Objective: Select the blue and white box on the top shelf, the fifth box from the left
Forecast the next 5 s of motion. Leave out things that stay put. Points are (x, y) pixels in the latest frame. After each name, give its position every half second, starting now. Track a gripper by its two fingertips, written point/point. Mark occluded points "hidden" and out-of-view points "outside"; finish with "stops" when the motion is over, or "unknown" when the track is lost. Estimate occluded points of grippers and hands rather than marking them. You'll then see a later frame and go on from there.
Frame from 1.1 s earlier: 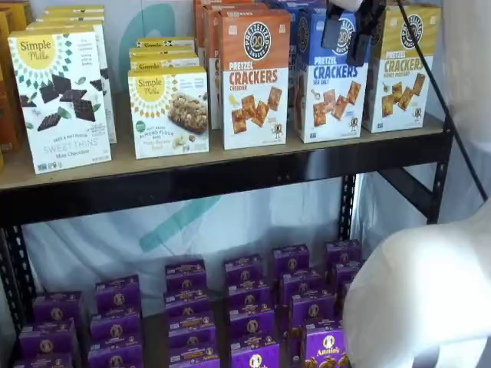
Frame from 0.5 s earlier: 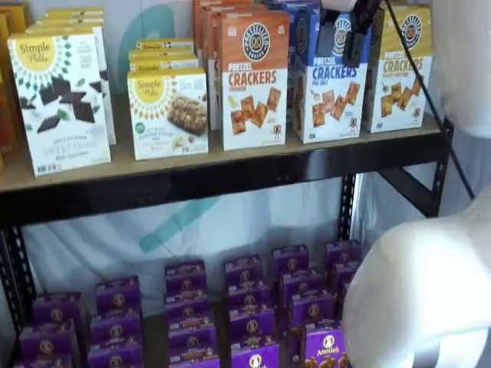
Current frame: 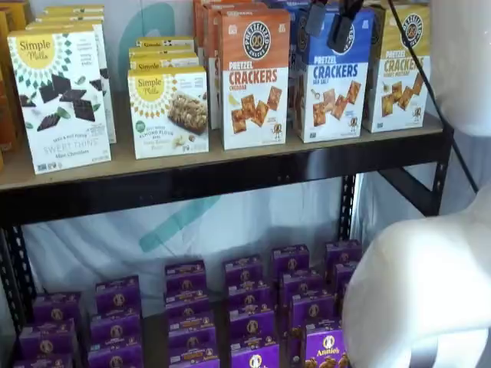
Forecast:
black robot gripper: (312, 34)/(336, 51) (303, 10)/(321, 28) (304, 2)/(320, 18) (309, 4)/(323, 19) (312, 10)/(326, 26) (316, 14)/(329, 30) (319, 16)/(332, 32) (322, 19)/(337, 35) (321, 25)/(337, 42) (319, 29)/(335, 46) (319, 30)/(335, 45)

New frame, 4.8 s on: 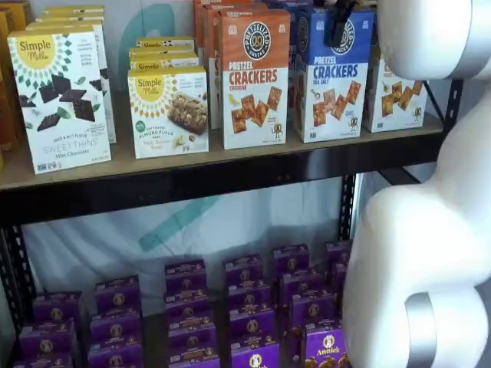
blue and white pretzel crackers box: (332, 74) (332, 74) (332, 74) (334, 74) (335, 74) (335, 75) (335, 74) (336, 73) (342, 76) (356, 88) (366, 108)
black robot gripper: (318, 29)/(335, 46) (321, 31)/(336, 44) (321, 31)/(336, 44) (323, 31)/(338, 44) (324, 31)/(338, 44) (324, 29)/(338, 42) (324, 28)/(338, 41) (326, 26)/(340, 39) (333, 27)/(347, 41) (344, 36)/(360, 52) (351, 54)/(371, 71)

